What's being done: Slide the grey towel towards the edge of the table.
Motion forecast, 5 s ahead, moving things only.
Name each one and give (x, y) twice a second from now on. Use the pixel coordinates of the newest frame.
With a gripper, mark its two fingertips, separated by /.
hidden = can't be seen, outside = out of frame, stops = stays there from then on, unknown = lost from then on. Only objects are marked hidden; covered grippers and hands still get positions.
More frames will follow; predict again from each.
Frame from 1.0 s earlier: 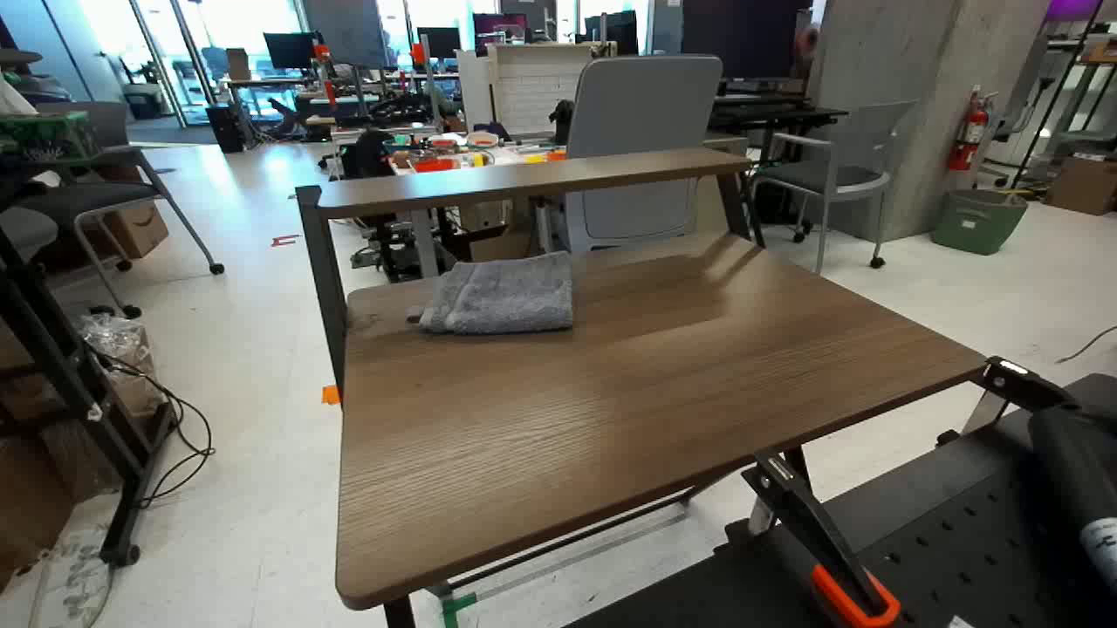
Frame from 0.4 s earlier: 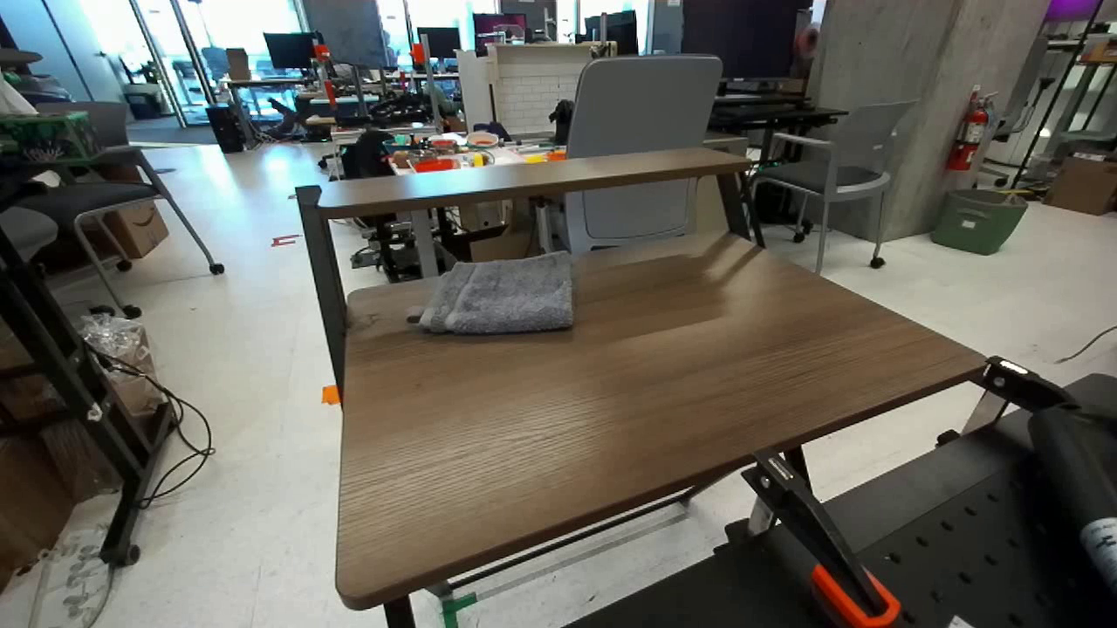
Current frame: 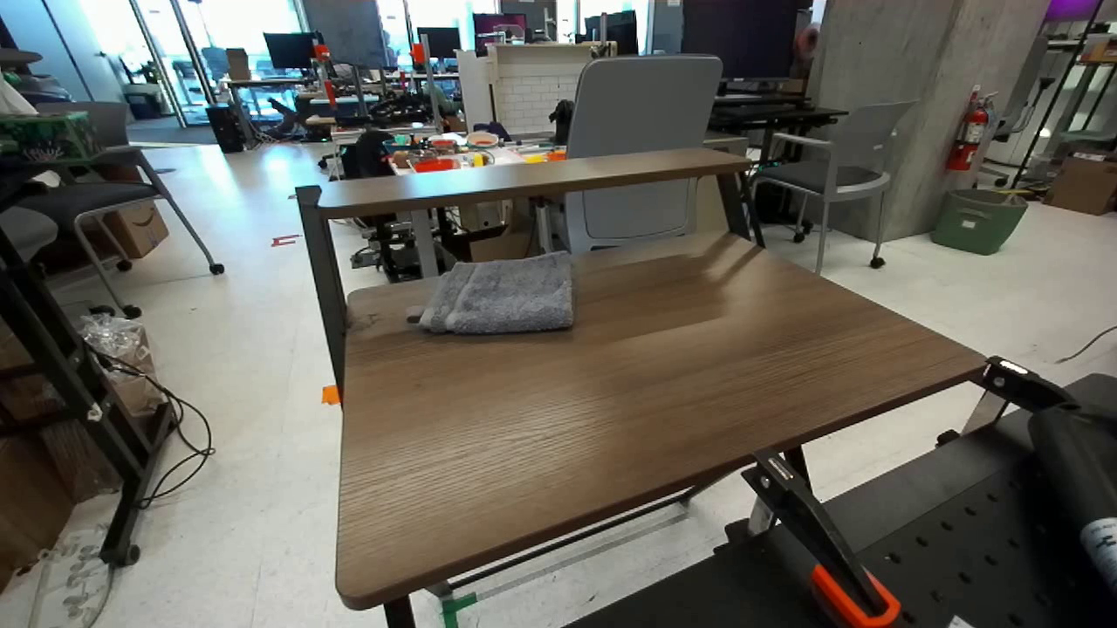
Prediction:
gripper: outside (869, 47)/outside (736, 117)/(618, 86) (637, 155)/(537, 138) (567, 199)/(476, 196) (560, 212)/(479, 215) (551, 239)/(477, 247) (541, 255)/(472, 264) (534, 272)/(468, 283) (531, 289)/(466, 301) (530, 294)/(466, 306)

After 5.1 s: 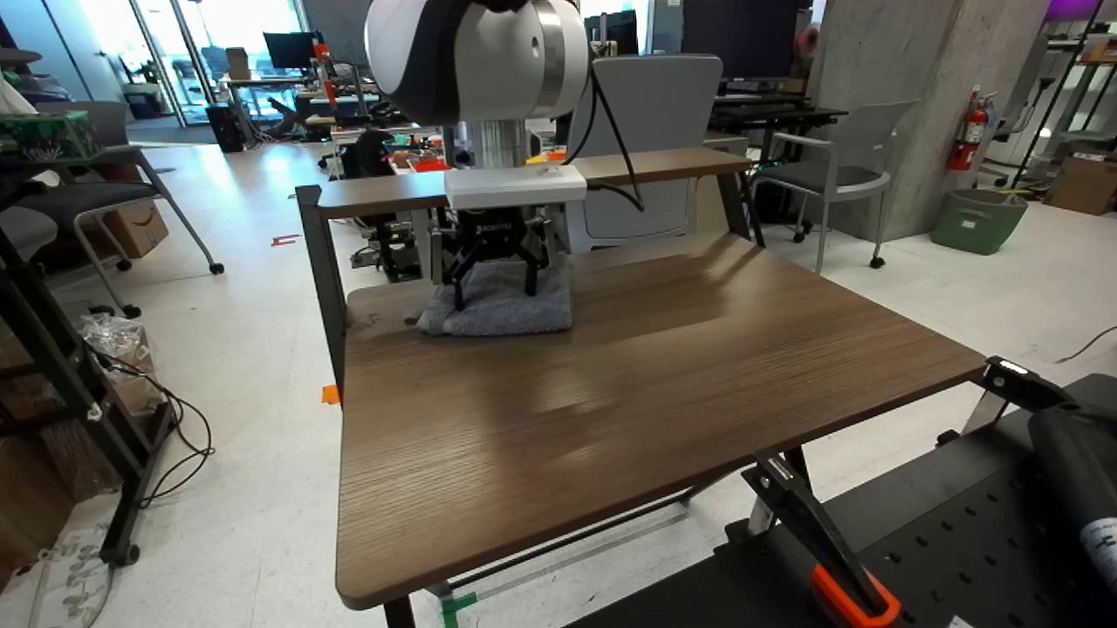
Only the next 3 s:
grey towel: (501, 298) (510, 308) (550, 326) (622, 354) (701, 383) (743, 394) (743, 394)
gripper: (530, 296)/(465, 308) (541, 307)/(475, 320) (583, 341)/(514, 352) (648, 364)/(575, 368) (742, 403)/(657, 399) (780, 363)/(689, 357) (781, 299)/(683, 291)

